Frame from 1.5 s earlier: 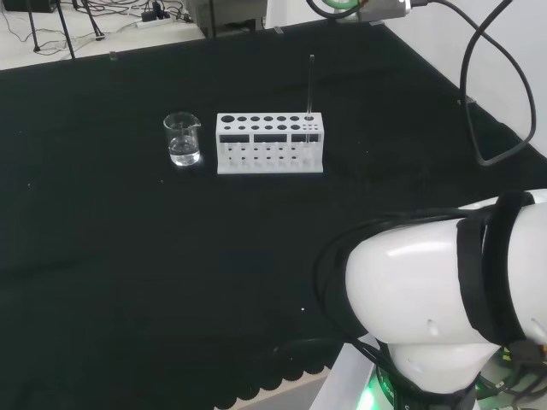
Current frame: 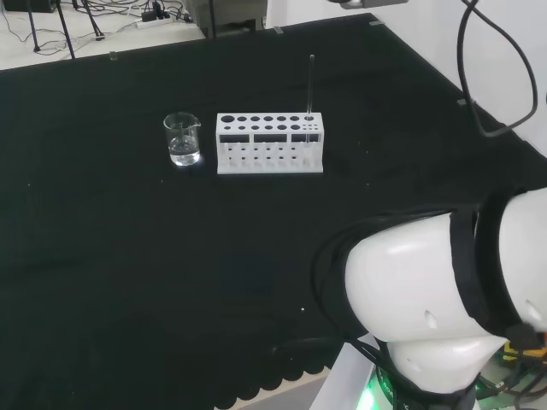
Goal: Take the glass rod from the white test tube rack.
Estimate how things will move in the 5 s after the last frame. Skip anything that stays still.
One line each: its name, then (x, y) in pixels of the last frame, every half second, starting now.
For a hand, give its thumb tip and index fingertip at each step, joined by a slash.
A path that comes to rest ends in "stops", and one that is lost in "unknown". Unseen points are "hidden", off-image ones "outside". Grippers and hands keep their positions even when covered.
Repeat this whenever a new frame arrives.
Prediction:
white robot hand: outside outside outside outside (294, 9)/(306, 0) (286, 25)/(300, 5) (287, 35)/(303, 12) (296, 47)/(309, 21) (303, 59)/(312, 31) (302, 66)/(309, 45) (305, 69)/(310, 57)

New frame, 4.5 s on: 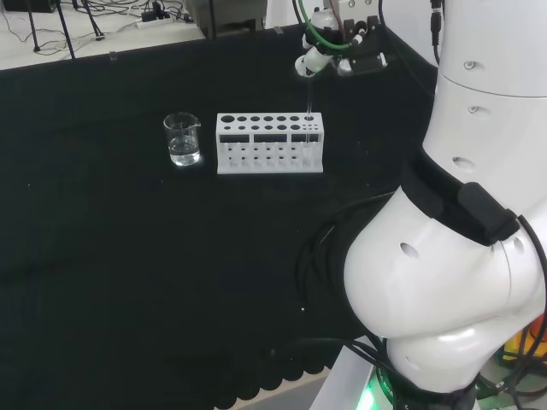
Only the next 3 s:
clear glass rod: (309, 108) (309, 108) (309, 108) (309, 104) (309, 91) (311, 63) (306, 39)
white robot hand: (302, 66)/(309, 45) (305, 69)/(310, 57) (306, 70)/(311, 61) (307, 68)/(311, 60) (307, 56)/(311, 49) (310, 26)/(315, 20) outside

